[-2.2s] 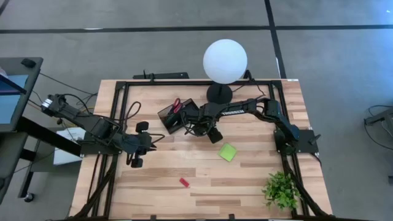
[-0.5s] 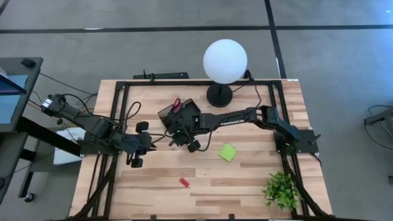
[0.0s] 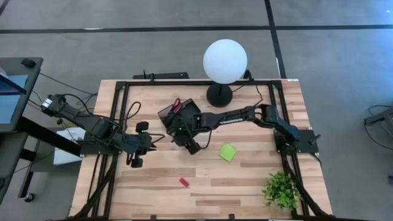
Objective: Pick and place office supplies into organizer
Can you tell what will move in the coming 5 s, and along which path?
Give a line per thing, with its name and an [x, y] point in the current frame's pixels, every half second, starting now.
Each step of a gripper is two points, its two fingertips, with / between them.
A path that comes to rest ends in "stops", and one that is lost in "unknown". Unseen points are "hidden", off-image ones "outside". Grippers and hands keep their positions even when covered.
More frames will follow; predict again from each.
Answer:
robot's right gripper: [180, 145]/[176, 138] [176, 143]/[172, 136] [184, 145]/[180, 138] [188, 142]/[185, 134] [185, 135]/[182, 128] [184, 128]/[181, 121] [185, 131]/[182, 123] [185, 131]/[181, 123] [189, 133]/[185, 126] [186, 129]/[182, 122] [185, 132]/[181, 124]

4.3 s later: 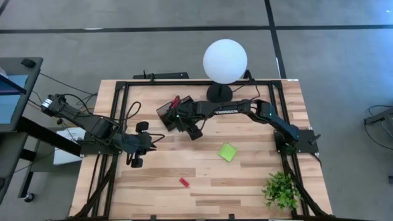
green pen: [176, 116] [174, 116] [173, 116] [170, 115] stops
robot's right gripper: [186, 129]/[183, 122] [187, 131]/[183, 124] [186, 130]/[183, 123] [192, 137]/[189, 130] [193, 136]/[191, 128] [191, 132]/[192, 125] [191, 130]/[194, 122] [192, 133]/[193, 125] stops

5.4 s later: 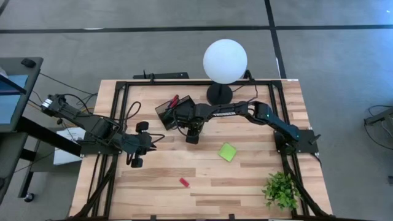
robot's right gripper: [192, 134]/[193, 129] [193, 134]/[194, 129] [193, 134]/[194, 129] [193, 135]/[194, 129] [192, 135]/[193, 129] [192, 135]/[193, 129] [192, 134]/[193, 130] [192, 134]/[193, 129] [193, 133]/[194, 129] [191, 132]/[192, 127] [176, 122]/[177, 118]

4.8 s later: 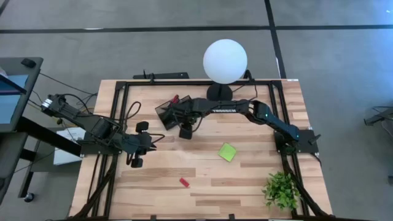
robot's right gripper: [185, 128]/[186, 123] [168, 119]/[170, 113] [163, 119]/[165, 113] [162, 120]/[162, 113] [161, 120]/[162, 113] [177, 132]/[177, 125] [185, 153]/[185, 147] [185, 156]/[187, 151] [192, 157]/[193, 152] [201, 148]/[201, 146] [191, 150]/[191, 148]

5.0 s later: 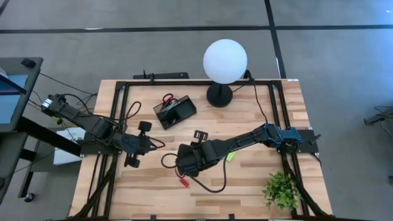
robot's left gripper: [157, 147]/[156, 149] [159, 143]/[158, 144] [120, 129]/[119, 131] [128, 147]/[126, 149] [151, 163]/[149, 165] [169, 175]/[168, 177] [177, 175]/[176, 176] [184, 176]/[184, 177] [184, 174]/[183, 178] [185, 180]/[180, 188] [191, 183]/[186, 190]
robot's right gripper: [191, 150]/[191, 148] [203, 145]/[204, 142] [240, 128]/[241, 125] [240, 157]/[240, 154] [230, 167]/[230, 165] [225, 165]/[225, 163] stops

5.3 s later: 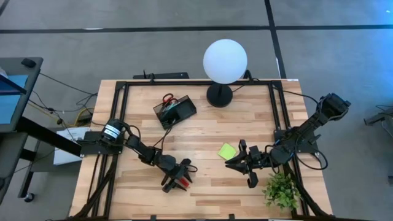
red eraser: [184, 182] [184, 182] [185, 182] [177, 143] [172, 123] [171, 119] [170, 119] hidden hidden hidden [169, 121]
robot's left gripper: [189, 183]/[184, 190] [188, 182]/[184, 189] [188, 183]/[187, 185] [186, 142]/[186, 144] [177, 120]/[178, 121] [174, 116]/[175, 118] [173, 114]/[176, 118] [176, 114]/[179, 119] [184, 118]/[186, 125] [177, 120]/[179, 127] [153, 114]/[156, 120]
robot's right gripper: [225, 166]/[225, 163] [226, 166]/[225, 164] [226, 166]/[225, 164] [226, 166]/[225, 164] [225, 166]/[225, 163] [225, 166]/[225, 163] [225, 166]/[225, 163] [225, 166]/[225, 164] [225, 165]/[225, 163] [221, 161]/[221, 159] [232, 161]/[232, 160]

